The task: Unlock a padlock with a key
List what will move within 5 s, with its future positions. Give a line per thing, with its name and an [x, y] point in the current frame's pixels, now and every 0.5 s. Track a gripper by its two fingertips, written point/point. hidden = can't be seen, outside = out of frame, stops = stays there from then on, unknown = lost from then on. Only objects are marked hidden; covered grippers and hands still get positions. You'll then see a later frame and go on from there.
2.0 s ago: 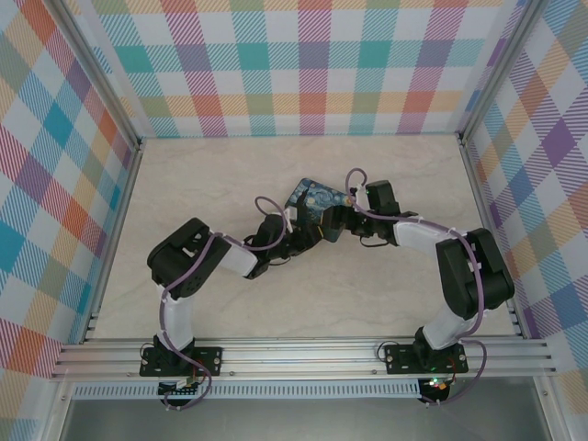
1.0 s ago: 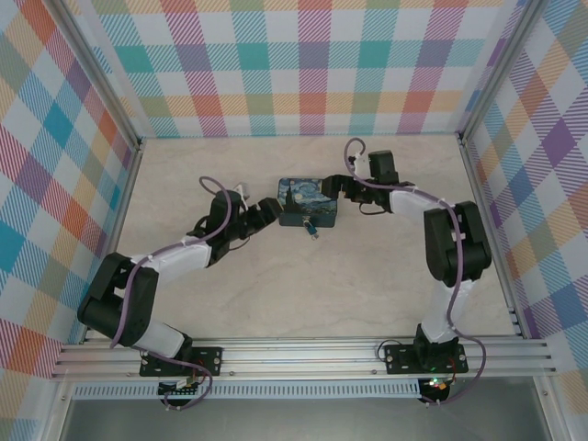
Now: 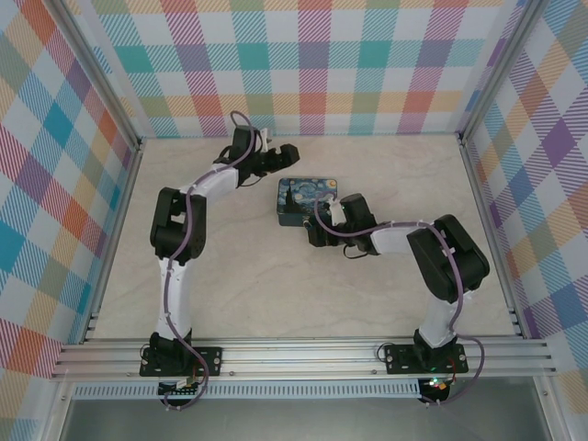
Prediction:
small blue padlock with key: [310, 228] [310, 227] [311, 227] [319, 224] [326, 225] stops
robot's left gripper: [279, 162]/[299, 155] [286, 168]/[304, 162] [287, 174]/[304, 167] [284, 184]/[301, 178] [275, 183]/[294, 178] [308, 191]/[327, 191] [307, 194]/[326, 194] stops
robot's right gripper: [308, 232]/[323, 228] [306, 230]/[315, 226] [309, 226]/[311, 225] [321, 223]/[323, 223] [328, 226]/[330, 225] [327, 227]/[330, 226] [329, 232]/[340, 230] [329, 235]/[336, 235] [326, 230]/[331, 230] [327, 229]/[329, 230] [331, 226]/[332, 226]

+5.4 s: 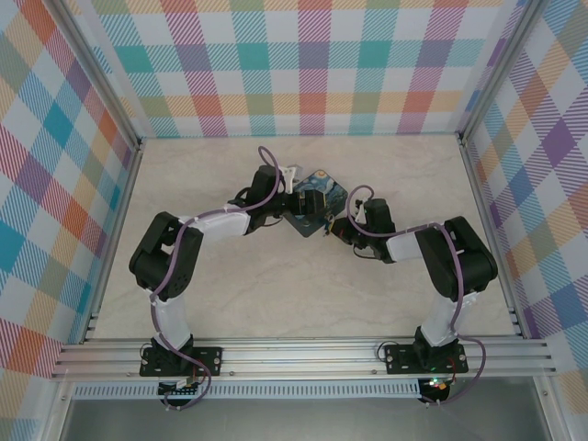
blue Starry Night tin box: [315, 203] [314, 203] [304, 206] [293, 209] [288, 209] stops
small blue padlock with key: [329, 225] [334, 221] [341, 219] [338, 238] [325, 276] [319, 281] stops
robot's left gripper: [306, 199]/[325, 199] [307, 201]/[326, 201] [297, 203]/[316, 202] [274, 200]/[295, 195] [247, 200]/[270, 196] [226, 218]/[250, 213] [196, 219]/[225, 209] [177, 225]/[211, 218] [184, 228]/[217, 227] [196, 216]/[227, 219] [188, 217]/[218, 216]
robot's right gripper: [331, 224]/[332, 224] [334, 218]/[335, 218] [345, 214]/[346, 215] [340, 239]/[341, 239] [325, 277]/[327, 278] [318, 275]/[326, 279] [345, 235]/[367, 239] [381, 222]/[413, 222] [382, 214]/[413, 211] [388, 209]/[418, 208] [387, 209]/[418, 208]

